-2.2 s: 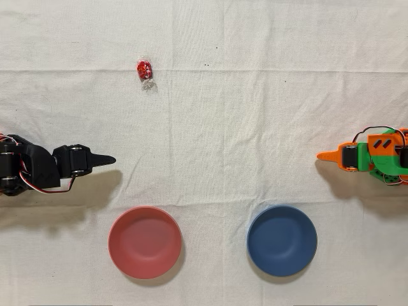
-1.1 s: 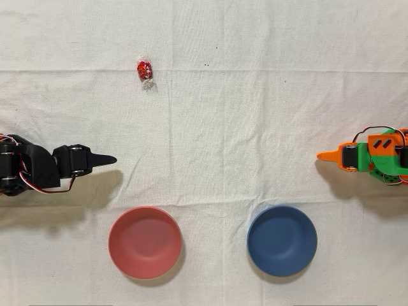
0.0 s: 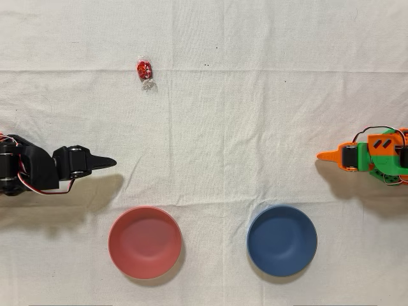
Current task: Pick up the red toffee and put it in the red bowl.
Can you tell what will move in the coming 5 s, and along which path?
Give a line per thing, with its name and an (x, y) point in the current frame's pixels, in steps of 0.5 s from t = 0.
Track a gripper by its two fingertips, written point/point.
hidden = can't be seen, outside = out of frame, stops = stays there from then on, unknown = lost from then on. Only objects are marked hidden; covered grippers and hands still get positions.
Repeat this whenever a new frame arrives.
gripper: (115, 162)/(115, 162) (117, 163)/(117, 163) (130, 132)/(130, 132) (133, 78)/(133, 78) (128, 57)/(128, 57) (135, 57)/(136, 56) (134, 64)/(142, 52) (135, 69)/(145, 58) (147, 80)/(159, 67) (147, 83)/(159, 69) (142, 83)/(155, 69)

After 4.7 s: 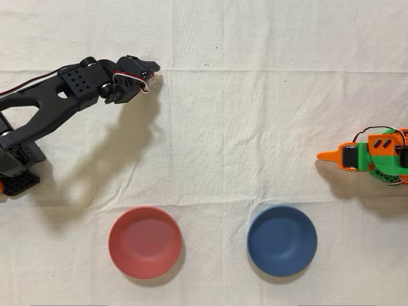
red wrapped toffee: (146, 73) (146, 72) (147, 72) (147, 71) (148, 72) (145, 78) (144, 96) (153, 144) (151, 201) (141, 244) (140, 256)
gripper: (146, 83)/(158, 69) (140, 82)/(152, 68) (139, 76)/(150, 60) (141, 76)/(152, 60) (143, 75)/(149, 65) (142, 79)/(147, 71) (139, 94)/(145, 86) (154, 144)/(161, 138) (150, 199)/(159, 196) (141, 241)/(150, 241) (138, 253)/(147, 253)

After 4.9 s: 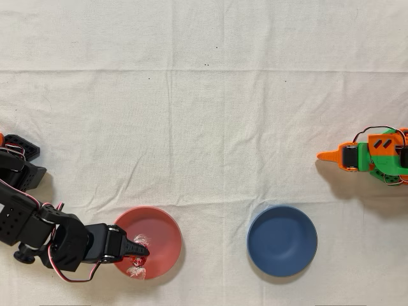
red wrapped toffee: (138, 258) (146, 248) (154, 238) (161, 230) stops
gripper: (138, 254)/(147, 254) (140, 245)/(148, 245) (140, 243)/(159, 242) (140, 241)/(156, 241) (134, 199)/(136, 199) (121, 171)/(121, 171) (116, 164)/(116, 164) stops

